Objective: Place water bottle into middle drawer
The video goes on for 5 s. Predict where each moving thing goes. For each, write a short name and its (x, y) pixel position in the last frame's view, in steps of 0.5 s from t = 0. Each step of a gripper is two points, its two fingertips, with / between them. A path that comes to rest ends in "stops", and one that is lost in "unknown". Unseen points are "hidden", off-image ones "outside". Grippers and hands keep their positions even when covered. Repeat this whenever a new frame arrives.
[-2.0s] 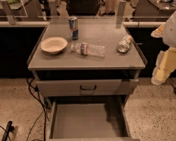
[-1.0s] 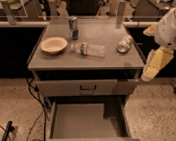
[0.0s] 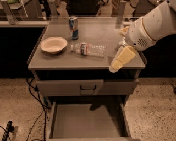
robot gripper: (112, 70)/(120, 33) (112, 70)/(119, 32) (105, 67)/(112, 32) (99, 65)/(104, 33) (96, 65)/(100, 34) (93, 65)/(95, 36) (93, 65)/(96, 37) (92, 64)/(95, 38) (92, 63)/(93, 42) (91, 62)/(92, 44) (91, 62)/(92, 45)

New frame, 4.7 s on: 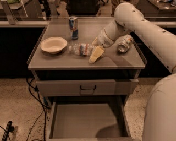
clear plastic water bottle: (88, 50) (88, 51) (87, 49) (87, 48) (90, 48) (93, 53) (97, 63) (99, 70) (99, 75) (94, 87) (91, 96)
robot gripper: (91, 62)/(92, 44) (91, 62)/(92, 45) (90, 59)/(92, 43) (90, 57)/(93, 41) (93, 58)/(96, 42) (96, 64)/(99, 47) (98, 74)/(103, 57) (100, 81)/(105, 64) (100, 86)/(105, 69) (94, 98)/(100, 82) (91, 106)/(97, 92)

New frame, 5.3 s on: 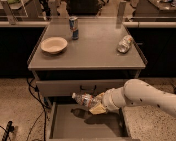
clear plastic water bottle: (90, 101) (90, 104) (89, 114) (89, 114) (89, 114) (88, 115) (87, 115) (87, 116) (87, 116) (87, 117) (89, 120)
robot gripper: (90, 111)/(96, 97) (90, 114)/(95, 101) (90, 123)/(95, 110) (89, 122)/(94, 109) (88, 122)/(93, 109) (87, 122)/(92, 111) (86, 123)/(91, 112) (86, 123)/(92, 112) (86, 123)/(92, 113) (86, 124)/(92, 112) (86, 124)/(93, 111)

